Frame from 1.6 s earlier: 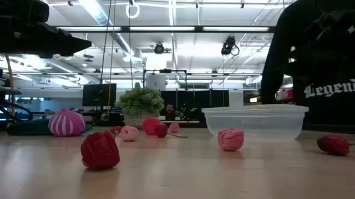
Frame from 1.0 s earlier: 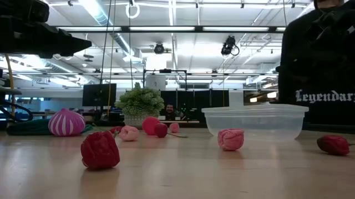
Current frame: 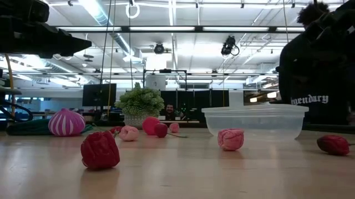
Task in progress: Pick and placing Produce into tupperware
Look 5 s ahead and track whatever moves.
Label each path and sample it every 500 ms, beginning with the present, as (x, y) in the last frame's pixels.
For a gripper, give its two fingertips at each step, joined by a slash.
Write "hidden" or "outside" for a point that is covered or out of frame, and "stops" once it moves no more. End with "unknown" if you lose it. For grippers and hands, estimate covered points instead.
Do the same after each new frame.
robot's left gripper: (91, 45)/(84, 44) (90, 42)/(85, 47) (90, 42)/(83, 39) (91, 42)/(85, 35) (91, 42)/(85, 34) (91, 41)/(86, 35) stops
robot's right gripper: (288, 57)/(277, 70) (288, 57)/(277, 70) (285, 36)/(273, 52) outside (268, 25)/(270, 36) (263, 28)/(262, 42) outside (307, 5)/(306, 37) outside outside outside

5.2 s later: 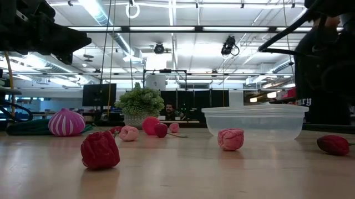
small red flower bud: hidden hidden hidden (275, 64) (253, 90) (237, 107) (228, 105) (227, 106) (234, 111) (229, 122) (226, 128)
robot's left gripper: (91, 42)/(87, 38) (90, 42)/(87, 38) (90, 42)/(87, 38) (90, 41)/(87, 37) (90, 41)/(87, 37) (90, 41)/(87, 37) (90, 41)/(87, 38) (90, 41)/(87, 38) (90, 41)/(87, 38) (93, 49)/(91, 46) (107, 41)/(107, 35)
robot's right gripper: outside outside outside (265, 65)/(272, 70) (238, 102)/(244, 105) (234, 109)/(241, 111) (217, 103)/(220, 105) (227, 106)/(230, 108) (236, 120)/(239, 120) (219, 102)/(224, 104) (185, 54)/(192, 61)

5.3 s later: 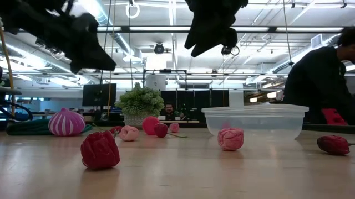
red strawberry: (151, 126) (151, 126) (151, 126) (151, 126) (151, 126) (157, 116) (184, 87) (208, 83) (223, 100) (238, 118) (243, 125)
robot's left gripper: (116, 71)/(117, 67) (139, 95)/(141, 91) (146, 114)/(149, 109) (156, 116)/(160, 111) (157, 119)/(160, 115) (163, 110)/(163, 110) (197, 57)/(197, 57) (224, 77)/(224, 77) (240, 89)/(240, 88) (238, 94)/(238, 94) (207, 86)/(208, 84)
robot's right gripper: (186, 48)/(192, 56) (187, 48)/(192, 54) (187, 48)/(192, 54) (187, 48)/(192, 54) (187, 47)/(193, 54) (195, 50)/(200, 56) (254, 66)/(260, 69) (283, 56)/(292, 61) (305, 50)/(315, 56) stops

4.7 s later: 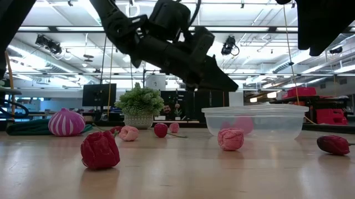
small pink flower bud: (174, 128) (174, 128) (174, 128) (179, 127) (188, 126) stops
robot's left gripper: (235, 88)/(236, 86) (181, 86)/(182, 84) (163, 93)/(163, 90) (172, 124)/(172, 123) (173, 125)/(174, 125) (188, 108)/(191, 108) (193, 109)/(196, 110) (191, 105)/(194, 105) (192, 119)/(195, 118) (204, 115)/(207, 114) (175, 94)/(175, 94)
robot's right gripper: (303, 50)/(313, 56) (303, 50)/(313, 56) (298, 49)/(308, 55) (289, 47)/(300, 54) (289, 47)/(300, 54) (289, 47)/(300, 54) (290, 47)/(299, 54) (289, 47)/(298, 54) (285, 48)/(293, 54) (285, 48)/(293, 54) (269, 45)/(277, 52)

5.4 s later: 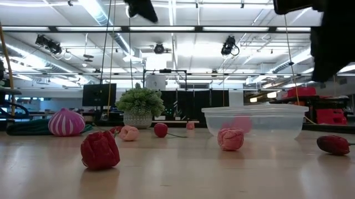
dark red rosebud with stem: (333, 145) (333, 145) (333, 145) (326, 138) (282, 88) (263, 97) (264, 108) (265, 119) (266, 129) stops
robot's left gripper: (155, 19)/(155, 17) outside outside outside outside outside outside stops
robot's right gripper: (327, 60)/(323, 79) (323, 102)/(318, 108) (331, 148)/(327, 148) (335, 155)/(333, 155) (265, 82)/(267, 86) (259, 99)/(261, 100) (262, 116)/(264, 116) (269, 131)/(272, 131) (259, 127)/(264, 128) (216, 66)/(219, 72) (219, 89)/(216, 96)

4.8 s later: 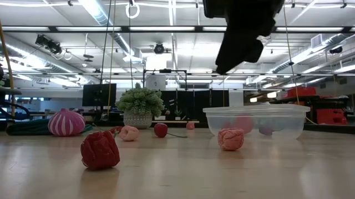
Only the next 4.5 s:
round pink flower bud: (231, 139) (231, 139) (232, 139) (232, 139) (221, 98) (258, 72) (274, 99) (274, 122) (275, 132) (275, 132)
robot's left gripper: outside outside outside outside outside outside outside outside outside (117, 40)/(117, 39)
robot's right gripper: (218, 65)/(218, 73) (227, 118)/(224, 122) (241, 151)/(234, 151) (235, 147)/(231, 146) (222, 111)/(221, 114) (264, 67)/(264, 69) (269, 106)/(273, 106) (253, 101)/(259, 103) (222, 63)/(228, 67) (223, 40)/(227, 44)

